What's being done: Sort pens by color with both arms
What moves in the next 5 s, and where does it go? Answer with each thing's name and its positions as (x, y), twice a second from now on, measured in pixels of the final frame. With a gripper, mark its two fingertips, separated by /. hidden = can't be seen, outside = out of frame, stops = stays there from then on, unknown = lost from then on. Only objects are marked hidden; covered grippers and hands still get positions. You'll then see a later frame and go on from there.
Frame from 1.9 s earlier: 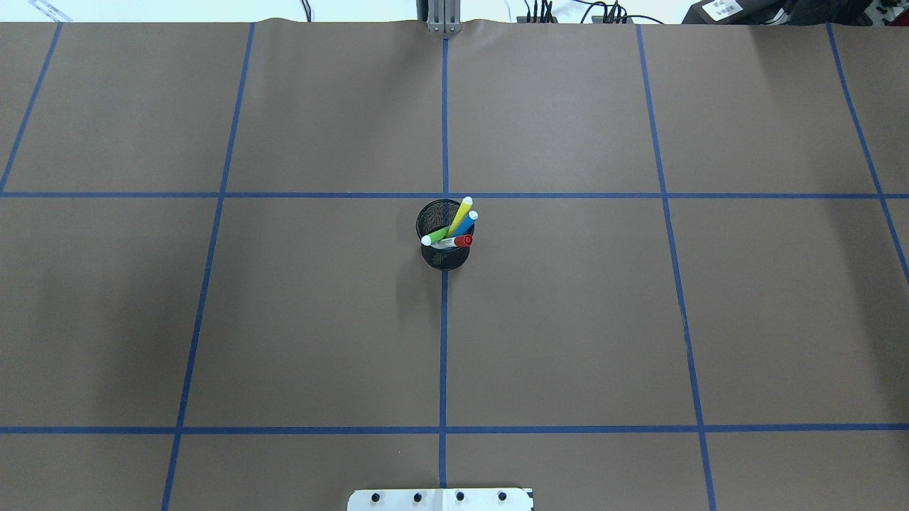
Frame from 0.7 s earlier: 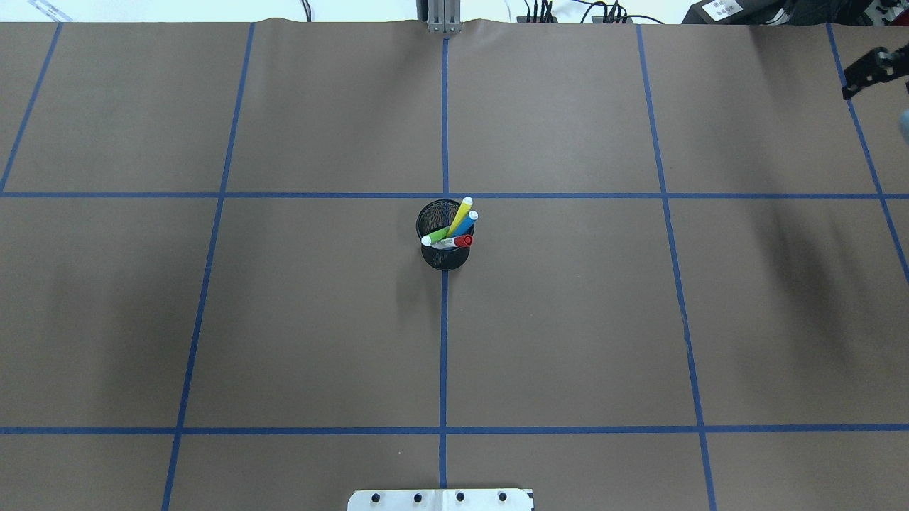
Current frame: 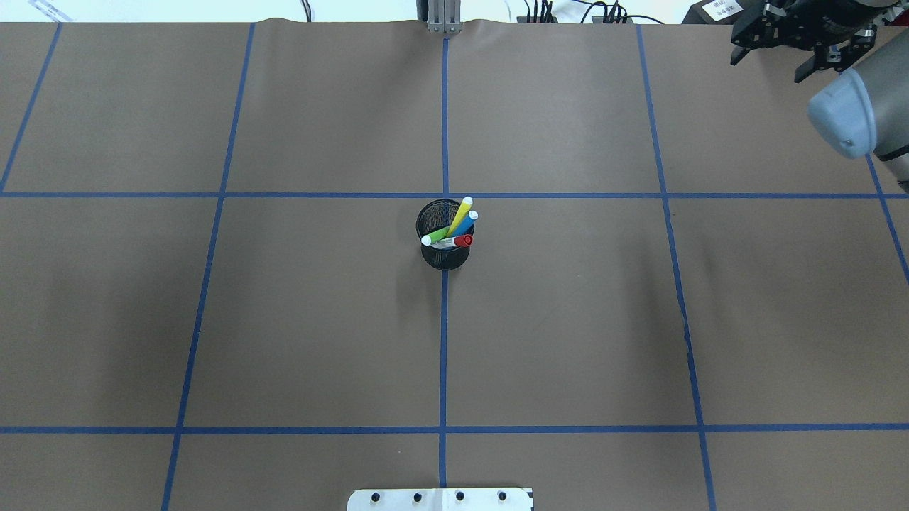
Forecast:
robot's right gripper: (735, 62)/(794, 78) (618, 78)/(668, 113) (536, 147)/(578, 188) (489, 182)/(533, 221) (481, 212)/(523, 244) (473, 202)/(513, 232) (460, 201)/(500, 231) (461, 210)/(500, 238) (466, 214)/(504, 241) (470, 217)/(499, 238) (472, 217)/(491, 231)

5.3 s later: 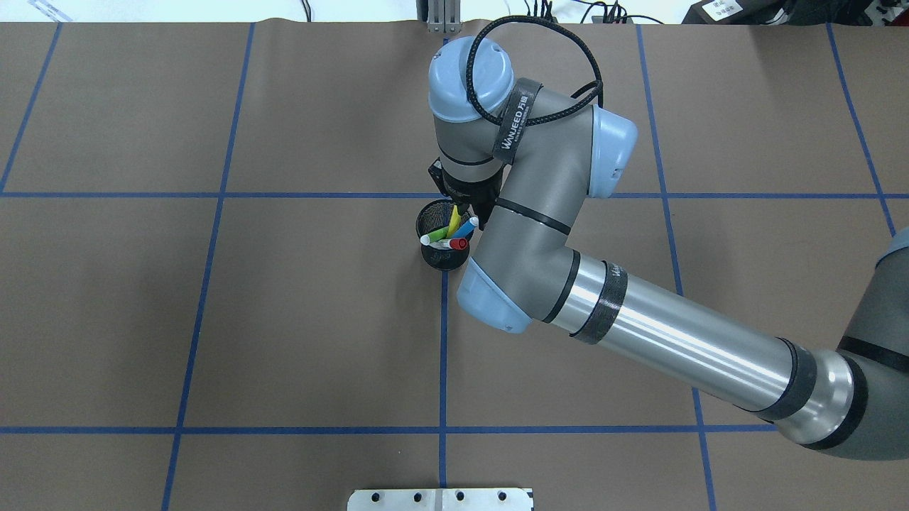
blue pen: (460, 233) (460, 234) (459, 240) (457, 238) (456, 223) (459, 207) (498, 184) (536, 161) (588, 141) (620, 131) (579, 137)
red and white marker: (449, 244) (449, 246) (450, 256) (447, 257) (438, 242) (431, 230) (433, 240) (436, 251) stops
yellow pen: (453, 223) (452, 225) (447, 229) (446, 228) (453, 227) (459, 227) (457, 234) (455, 241) stops
robot's left gripper: outside outside outside outside outside outside/(40, 58) (55, 94)/(125, 79) (159, 124)/(227, 102) (275, 179)/(337, 148) (374, 246)/(428, 214) (416, 262)/(464, 231)
robot's right gripper: (464, 212)/(484, 226) (464, 216)/(481, 228) (465, 220)/(474, 226) (463, 219)/(472, 225) (455, 197)/(464, 203) (470, 179)/(479, 186) (498, 163)/(508, 169) (525, 127)/(536, 134) (607, 96)/(620, 99) (631, 92)/(643, 93) (572, 103)/(583, 103)

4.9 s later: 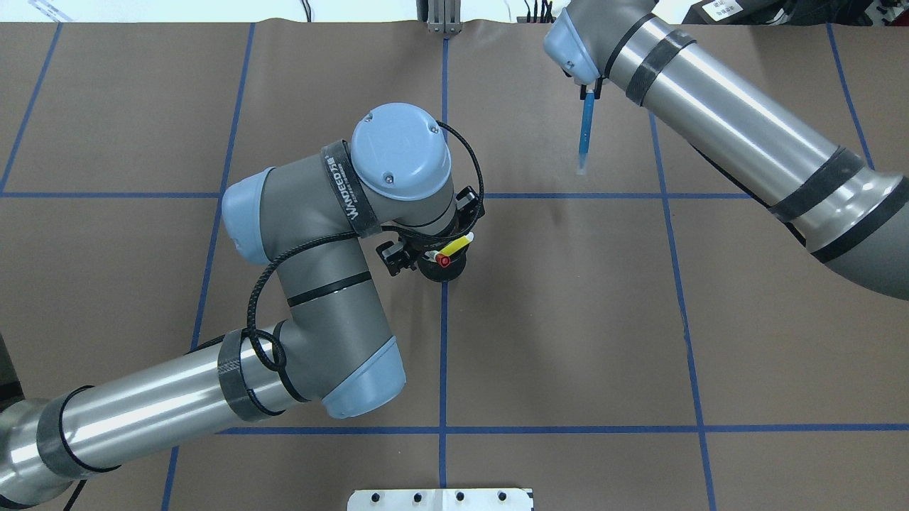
blue pen: (585, 132) (563, 153) (558, 167) (548, 173) stops
red and white marker: (438, 257) (438, 257) hidden hidden hidden hidden hidden hidden hidden (501, 146) (499, 147)
green pen: (432, 244) hidden hidden hidden hidden (453, 236) stops
robot's left gripper: (411, 261)/(460, 229) (422, 267)/(461, 242) (427, 270)/(456, 253) (438, 264)/(447, 258) (441, 246)/(452, 240) (449, 187)/(461, 182) (495, 121)/(506, 116) (488, 112)/(498, 108) (481, 111)/(506, 102) (417, 107)/(477, 94) (273, 130)/(335, 123)
robot's right gripper: (584, 97)/(596, 97) (557, 122)/(567, 121) (554, 132)/(565, 132) (542, 134)/(570, 132) (573, 71)/(630, 68) (707, 4)/(770, 15) (762, 39)/(825, 56) (773, 47)/(835, 64) (833, 25)/(897, 44) (830, 20)/(893, 40) (666, 23)/(725, 48)

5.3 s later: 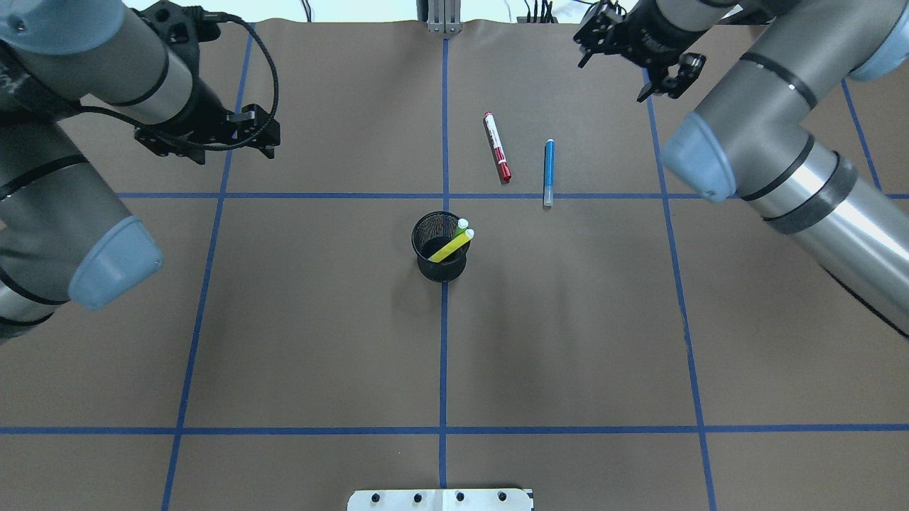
robot's left gripper: (205, 157)/(269, 152) (139, 178)/(203, 177) (127, 177)/(191, 176) (124, 175)/(189, 174) (120, 173)/(185, 172) (103, 164)/(168, 163) stops
robot's right gripper: (582, 65)/(636, 96) (473, 139)/(529, 162) (438, 188)/(487, 199) (438, 218)/(478, 225) (444, 230)/(473, 235) (449, 232)/(468, 235) (446, 227)/(473, 232) (442, 222)/(472, 227) (441, 214)/(467, 217) stops

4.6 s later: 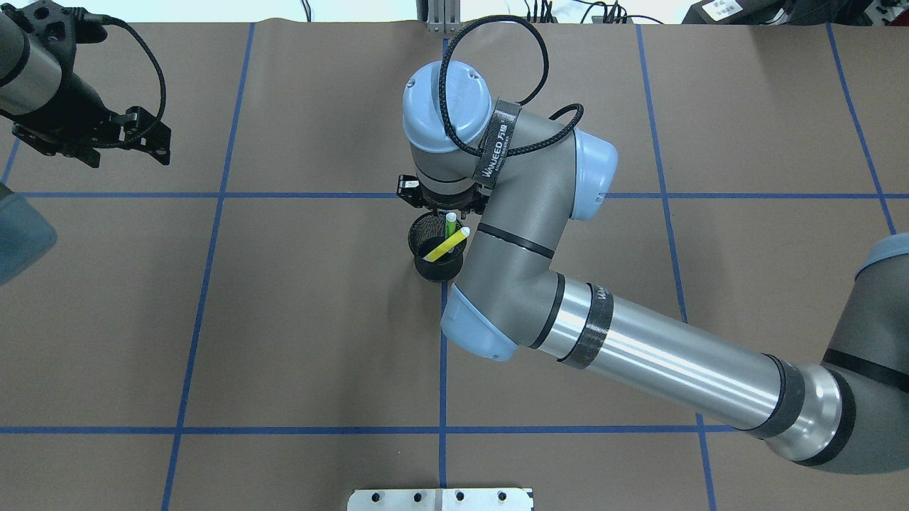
green pen: (449, 231) (449, 231) (449, 231) (446, 231) (437, 218) (453, 170) (495, 80) (518, 27) (503, 64) (492, 105) (482, 146)
robot's left gripper: (100, 161)/(165, 159) (99, 161)/(165, 159) (100, 162)/(166, 159) (133, 145)/(201, 127) (167, 153)/(234, 127) (175, 155)/(242, 127) (213, 169)/(273, 131) (284, 206)/(329, 154) (370, 254)/(399, 199) (417, 245)/(436, 189) (426, 243)/(441, 187)
robot's right gripper: (436, 210)/(461, 213) (442, 213)/(459, 215) (442, 215)/(456, 217) (441, 214)/(452, 215) (432, 201)/(443, 202) (445, 161)/(458, 164) (495, 55)/(508, 59) (522, 14)/(532, 17) (489, 78)/(497, 82) (470, 106)/(481, 112) (490, 67)/(526, 92)

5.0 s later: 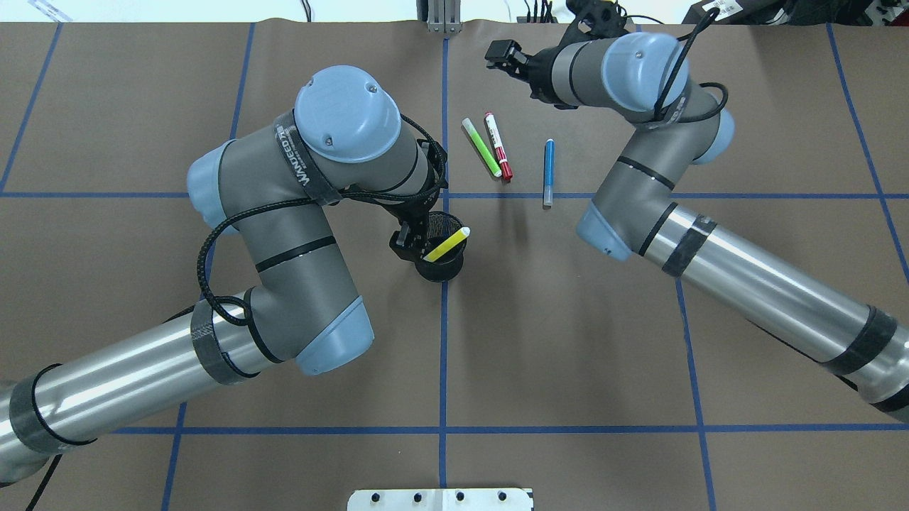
yellow pen: (446, 244) (446, 244) (446, 244) (446, 244) (445, 243) (444, 241) (444, 235) hidden hidden hidden (445, 87)
robot's left gripper: (426, 244)/(441, 187) (447, 256)/(458, 208) (465, 248)/(474, 208) (462, 245)/(470, 213) (459, 244)/(465, 216) (462, 234)/(465, 224) (467, 230)/(470, 220) (469, 219)/(473, 207) (477, 164)/(486, 153) (476, 125)/(486, 118) (460, 111)/(470, 106)
robot's right gripper: (492, 65)/(529, 90) (591, 16)/(630, 48) (685, 37)/(726, 66) (719, 65)/(766, 96) (770, 94)/(839, 103) (833, 125)/(902, 119) (894, 174)/outside outside outside stops

